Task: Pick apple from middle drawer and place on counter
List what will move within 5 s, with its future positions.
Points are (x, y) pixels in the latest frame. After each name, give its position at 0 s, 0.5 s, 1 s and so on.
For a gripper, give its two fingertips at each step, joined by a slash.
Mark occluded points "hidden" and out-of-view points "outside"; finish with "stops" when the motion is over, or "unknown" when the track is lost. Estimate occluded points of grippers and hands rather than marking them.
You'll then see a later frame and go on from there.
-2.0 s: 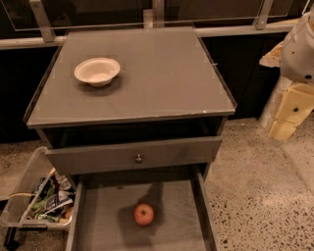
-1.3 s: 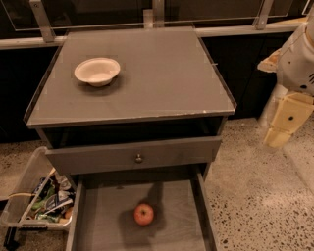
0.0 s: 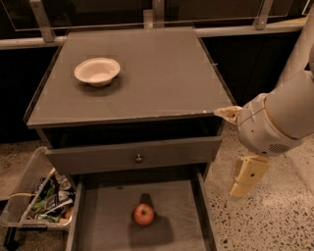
robot gripper: (214, 113)/(233, 199) (203, 127)/(216, 208) (191, 142)/(200, 217) (191, 152)/(200, 221) (194, 161)/(201, 226) (187, 168)/(191, 231) (180, 176)/(180, 235) (170, 181)/(168, 238) (164, 186)/(161, 239) (159, 189)/(155, 238) (154, 190)/(149, 238)

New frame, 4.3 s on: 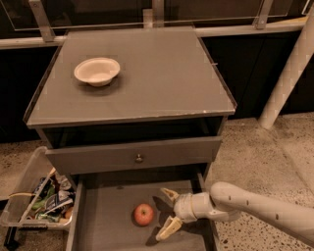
red apple: (144, 215) (144, 215) (144, 215) (144, 215) (144, 216) (144, 215) (144, 216) (143, 216) (146, 212) (152, 202) (160, 189)
robot gripper: (161, 189)/(157, 239) (156, 190)/(151, 238) (150, 190)/(145, 237) (145, 193)/(140, 234) (140, 201)/(137, 225) (139, 202)/(137, 223) (139, 202)/(138, 224) (138, 202)/(138, 224) (140, 199)/(140, 221) (146, 188)/(146, 212) (153, 174)/(153, 199)

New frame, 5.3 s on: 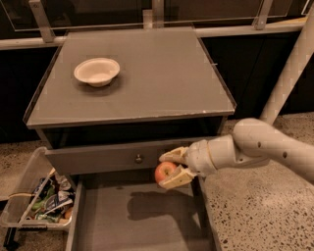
red apple: (166, 174) (171, 161) (176, 145) (182, 127) (193, 98) (187, 90) (179, 79) (169, 69) (166, 69) (165, 71) (166, 75)
robot gripper: (159, 159)/(160, 184) (164, 146)/(163, 172) (168, 129)/(168, 156) (173, 110)/(175, 139) (183, 78)/(185, 109) (177, 71)/(178, 100) (171, 60)/(169, 86) (164, 51)/(159, 73) (162, 52)/(154, 71) (163, 55)/(153, 72) (164, 59)/(153, 75)

